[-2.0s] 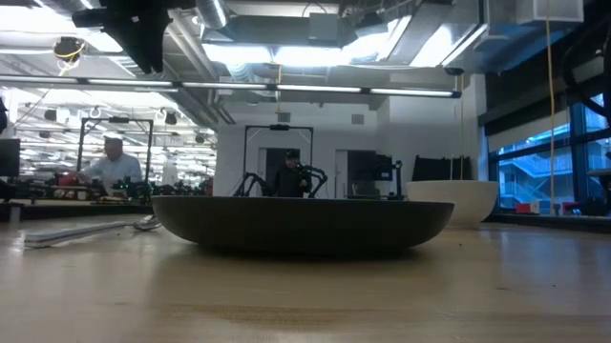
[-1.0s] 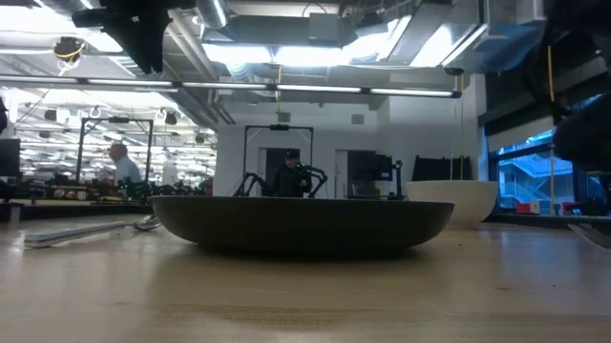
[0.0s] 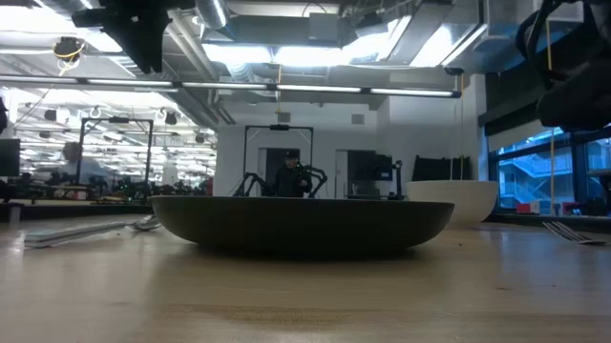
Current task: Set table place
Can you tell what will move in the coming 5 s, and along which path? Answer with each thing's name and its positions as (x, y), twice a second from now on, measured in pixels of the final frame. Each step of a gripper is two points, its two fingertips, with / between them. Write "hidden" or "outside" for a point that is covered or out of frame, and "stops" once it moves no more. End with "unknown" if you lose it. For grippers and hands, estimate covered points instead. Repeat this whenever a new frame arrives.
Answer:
fork with white handle: (578, 235) (578, 235) (573, 235) (565, 220) (546, 156) (517, 173) (489, 189) (482, 202) (502, 226) (515, 242) (516, 246)
robot's right gripper: outside outside outside outside (603, 153)/outside (542, 165)/(551, 166) (469, 205)/(477, 207) (479, 209)/(487, 210) (498, 238)/(507, 239) (505, 243)/(514, 244) (514, 257)/(523, 258)

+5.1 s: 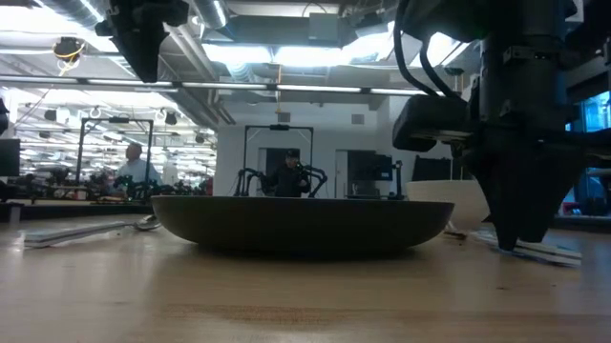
robot's right gripper: (513, 258)/(523, 259) (509, 259)/(526, 261) (498, 258)/(530, 262) (497, 258)/(530, 262) (497, 255)/(529, 259) (507, 233)/(538, 235) (488, 144)/(518, 145) (444, 70)/(460, 72) (433, 110)/(443, 109) (426, 153)/(435, 153) (432, 186)/(442, 187)

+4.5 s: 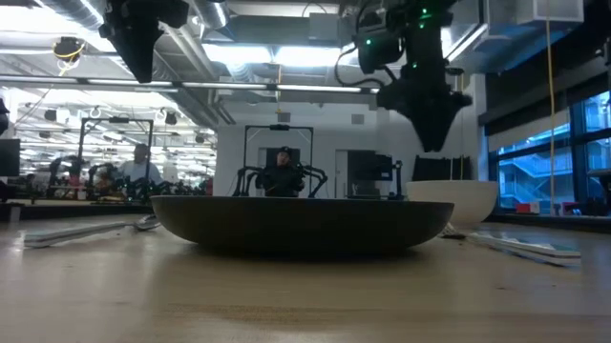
white ribbed bowl: (452, 202) (451, 201) (451, 201) (451, 201) (451, 201) (447, 198) (415, 159) (361, 88) (327, 53) (317, 70) (319, 129)
robot's right gripper: (426, 153)/(435, 153) (432, 186)/(442, 187) (415, 181)/(424, 183) (407, 175)/(416, 177) (407, 186)/(417, 188) (424, 196)/(424, 196) (382, 145)/(382, 145) (333, 59)/(333, 59) (316, 8)/(316, 9) (314, 35)/(314, 35) (320, 98)/(320, 98)

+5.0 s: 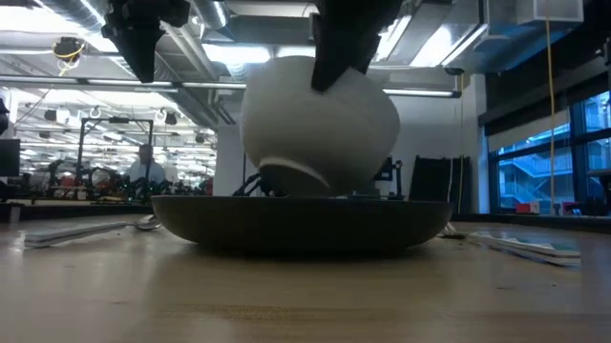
white ribbed bowl: (319, 128) (319, 142) (318, 156) (318, 171) (320, 186) (314, 184) stops
robot's left gripper: (146, 83)/(149, 83) (146, 83)/(150, 83) (146, 83)/(150, 83) (146, 83)/(150, 83) (146, 83)/(150, 83) (146, 83)/(150, 83) (146, 83)/(149, 83) (146, 73)/(149, 71) outside outside outside
robot's right gripper: (319, 92)/(319, 92) (320, 137)/(320, 137) (320, 136)/(320, 139) (299, 130)/(300, 134) (299, 174)/(302, 178) (278, 115)/(281, 121) (343, 58)/(346, 66) outside outside outside outside

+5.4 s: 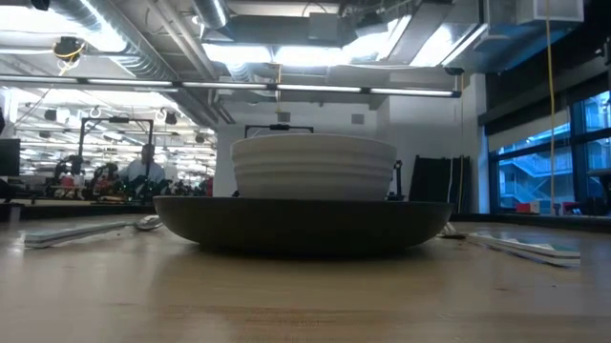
robot's left gripper: outside outside outside outside (131, 7)/outside (143, 33)/(133, 23) (144, 42)/(134, 32) (150, 75)/(142, 67) stops
robot's right gripper: outside outside outside (470, 14)/(466, 20) (479, 34)/(474, 39) (479, 42)/(474, 47) (472, 70)/(469, 75) (472, 70)/(468, 74) (463, 78)/(461, 82) (463, 78)/(461, 83) (482, 49)/(478, 54)

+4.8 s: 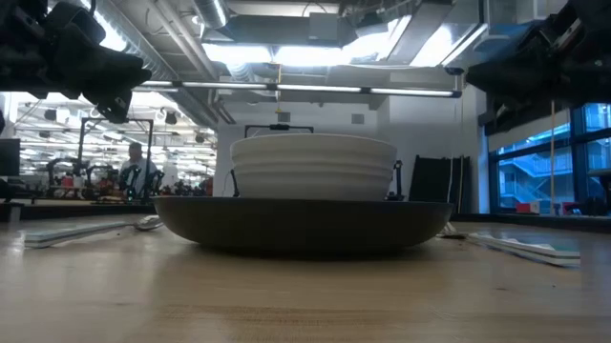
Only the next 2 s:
robot's right gripper: (468, 72)/(465, 77) (507, 8)/(502, 14) stops

